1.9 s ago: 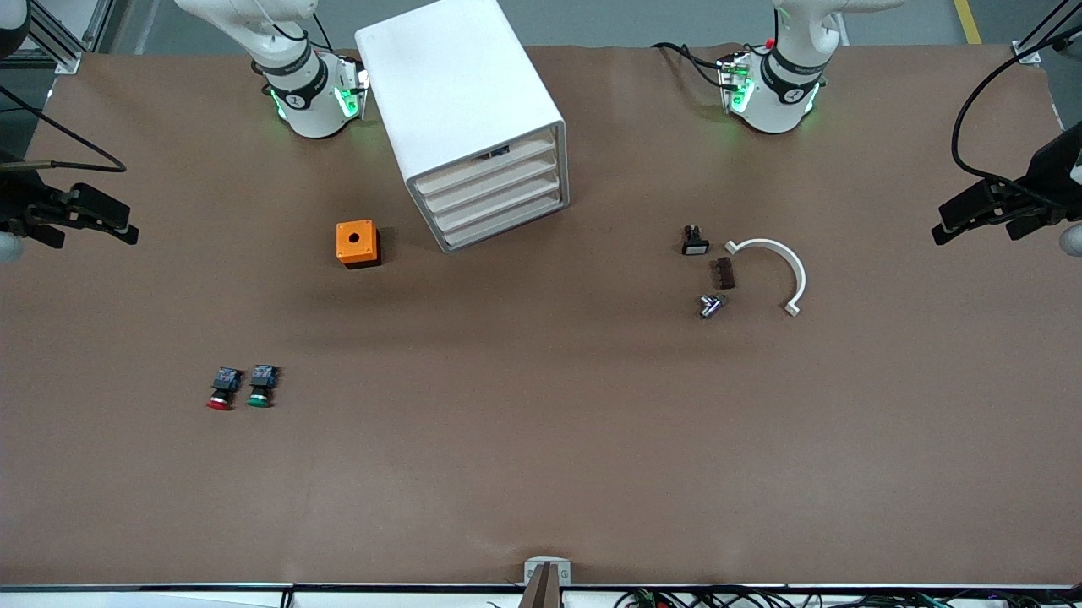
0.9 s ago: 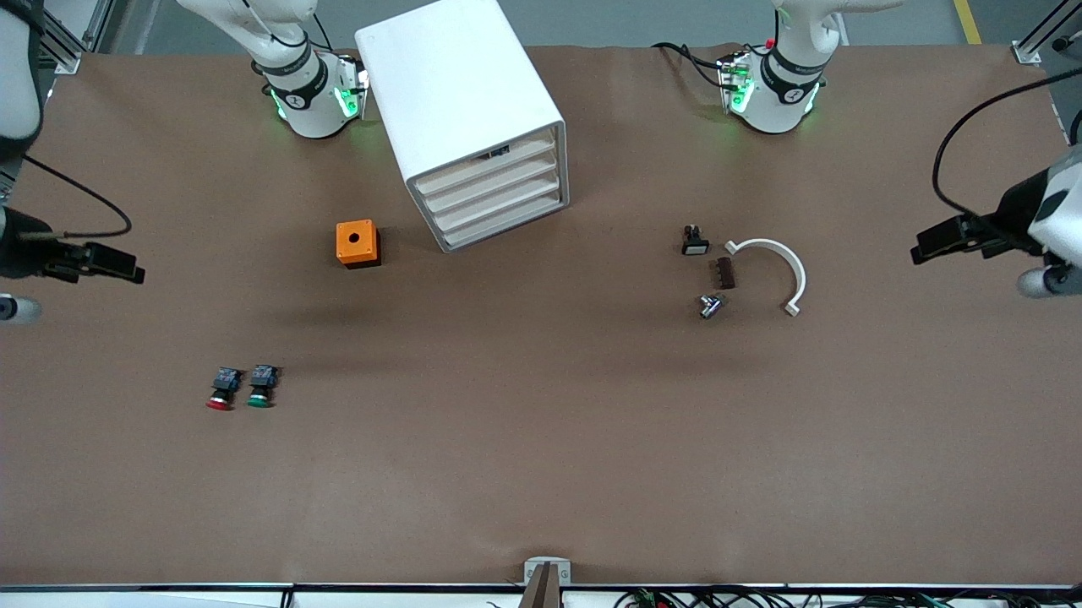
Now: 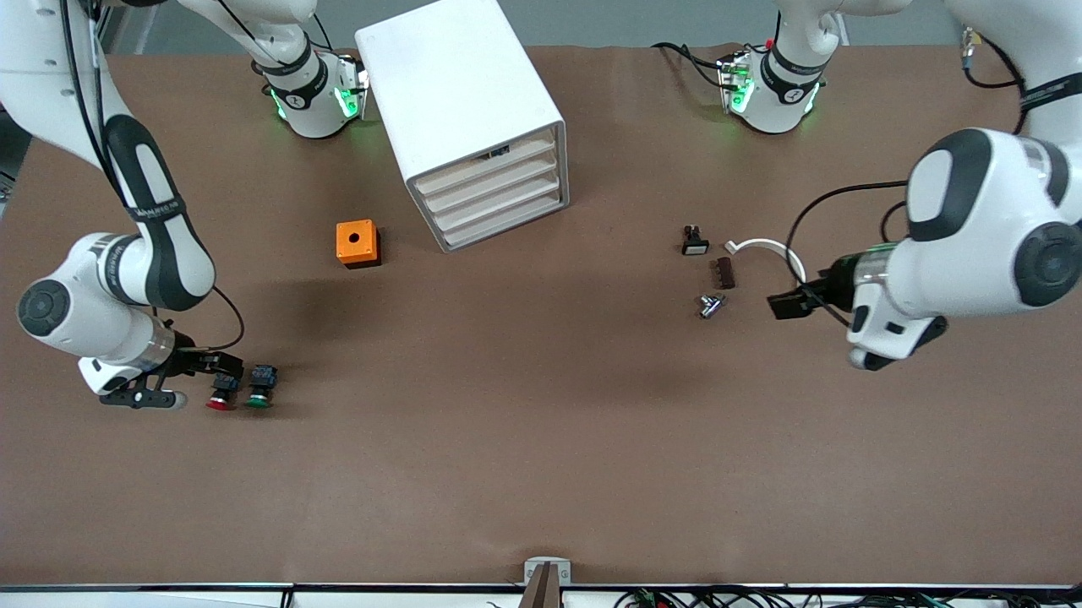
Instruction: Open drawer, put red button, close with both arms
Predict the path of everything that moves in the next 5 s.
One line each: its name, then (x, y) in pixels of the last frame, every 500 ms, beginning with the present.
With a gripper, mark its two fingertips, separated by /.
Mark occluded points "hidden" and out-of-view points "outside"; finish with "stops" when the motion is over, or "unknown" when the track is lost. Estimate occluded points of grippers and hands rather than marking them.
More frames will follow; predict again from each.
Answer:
red push button: (223, 388) (223, 388) (223, 388) (223, 388) (221, 388) (216, 387) (220, 380) (242, 367) (265, 356) (300, 343) (335, 319)
white cabinet drawer: (470, 142) (470, 142) (470, 142) (470, 142) (470, 142) (470, 142) (470, 142) (470, 142) (470, 143) (474, 149) (488, 176)
robot's left gripper: (771, 302)/(818, 277) (694, 304)/(726, 262) (657, 284)/(672, 236) (607, 255)/(615, 214) (572, 235)/(576, 199) (545, 211)/(549, 183) (533, 195)/(535, 172) (526, 182)/(527, 160) (522, 161)/(523, 147) (523, 156)/(523, 153) (542, 188)/(542, 186)
robot's right gripper: (193, 371)/(237, 373) (198, 375)/(239, 379) (195, 375)/(236, 378) (206, 375)/(239, 377) (219, 377)/(237, 377) (213, 372)/(231, 372) (216, 364)/(236, 364) (237, 349)/(257, 350) (264, 335)/(283, 338) (297, 322)/(317, 328) (339, 294)/(359, 303)

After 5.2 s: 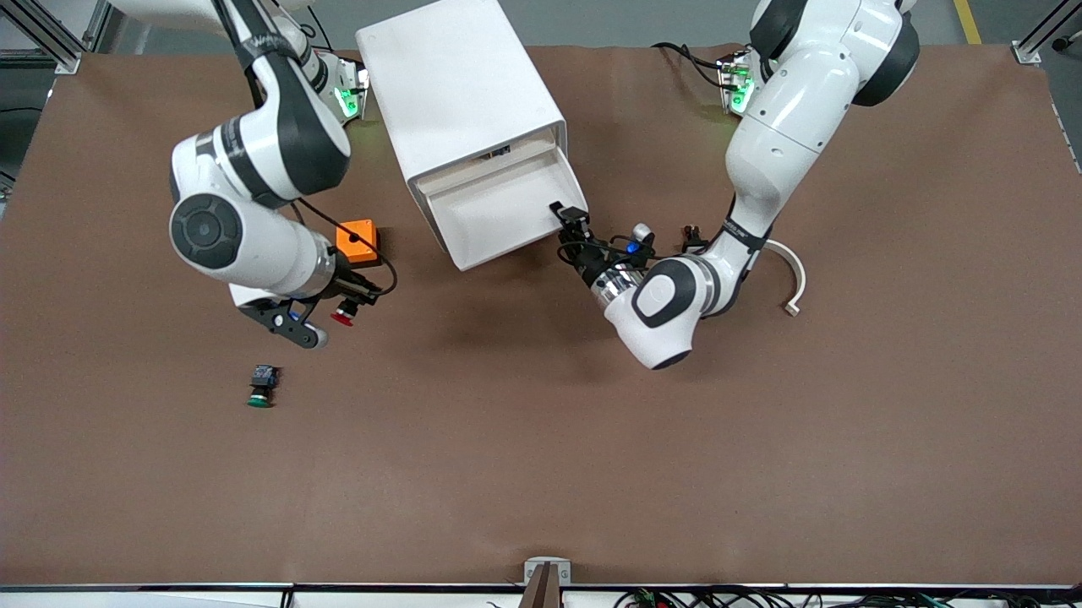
red push button: (350, 306) (412, 274) (462, 241) (483, 240) (504, 239) (516, 238) (516, 238) (516, 238) (516, 238) (514, 235) (504, 216)
robot's left gripper: (552, 207)/(552, 204) (560, 225)/(561, 216) (562, 246)/(566, 214) (585, 286)/(601, 244) (613, 318)/(639, 276) (626, 354)/(660, 318) (620, 360)/(662, 330) (593, 348)/(637, 323) (548, 316)/(594, 297) (515, 288)/(561, 273) (494, 265)/(538, 249)
robot's right gripper: (354, 280)/(374, 290) (420, 246)/(440, 258) (473, 218)/(490, 233) (504, 220)/(519, 236) (519, 228)/(532, 242) (521, 224)/(534, 239) (490, 225)/(520, 261) (409, 276)/(449, 306) (287, 314)/(338, 330) (184, 312)/(242, 316) (120, 280)/(182, 283)

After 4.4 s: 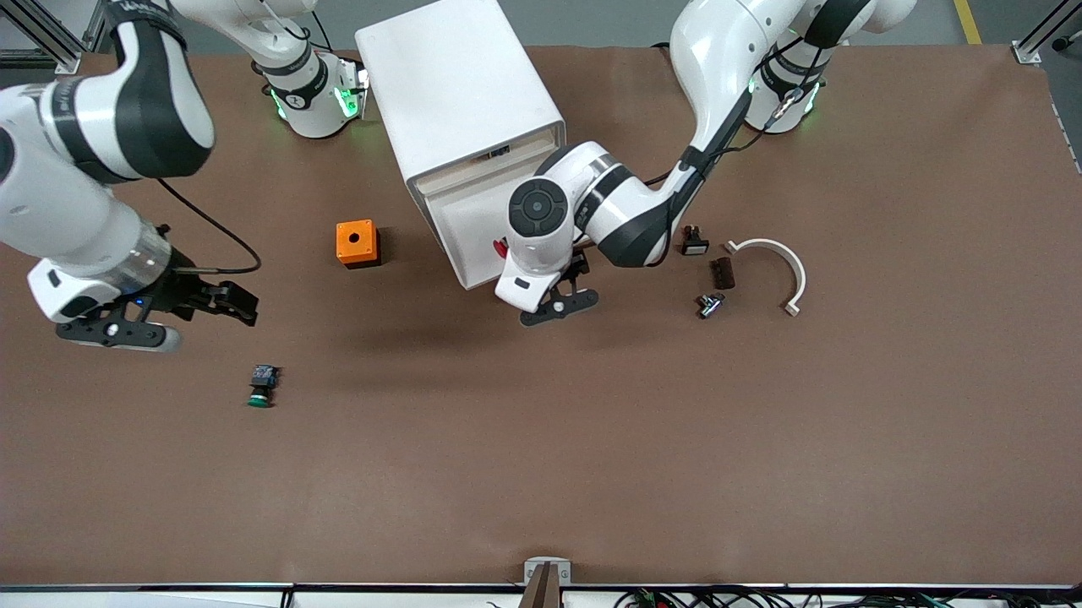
red push button: (516, 238) (506, 218) (495, 199) (485, 179) stops
white cabinet drawer: (506, 211) (494, 189) (483, 167) (472, 145) stops
robot's left gripper: (520, 292)/(566, 278) (496, 267)/(540, 252) (476, 244)/(518, 226) (465, 227)/(505, 205) (463, 221)/(501, 198) (462, 220)/(500, 196) (498, 277)/(536, 248) (618, 344)/(657, 308) (733, 319)/(783, 292) (861, 281)/(920, 265) (922, 268)/(985, 261)
robot's right gripper: (193, 315)/(251, 319) (130, 286)/(190, 289) (82, 271)/(150, 273) (74, 282)/(144, 284) (68, 279)/(138, 282) (59, 278)/(131, 281) (58, 277)/(130, 280) (64, 267)/(134, 270) (72, 258)/(141, 261) (75, 252)/(144, 255) (87, 244)/(155, 246)

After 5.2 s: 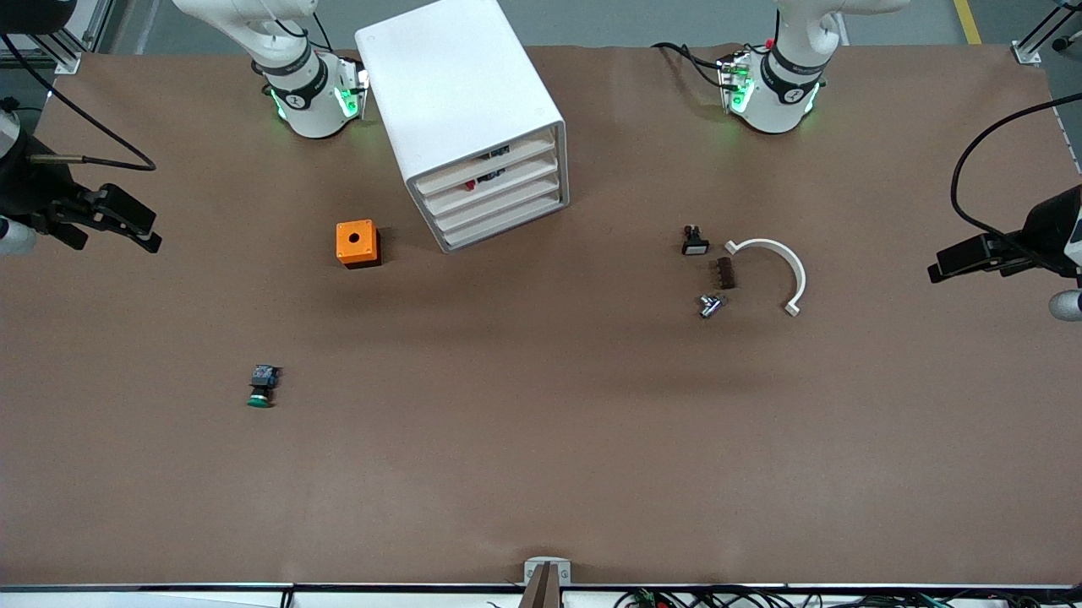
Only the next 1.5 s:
robot's left gripper: (932, 277)/(996, 270) (937, 298)/(1000, 292) (940, 301)/(1005, 295) (949, 271)/(1018, 266)

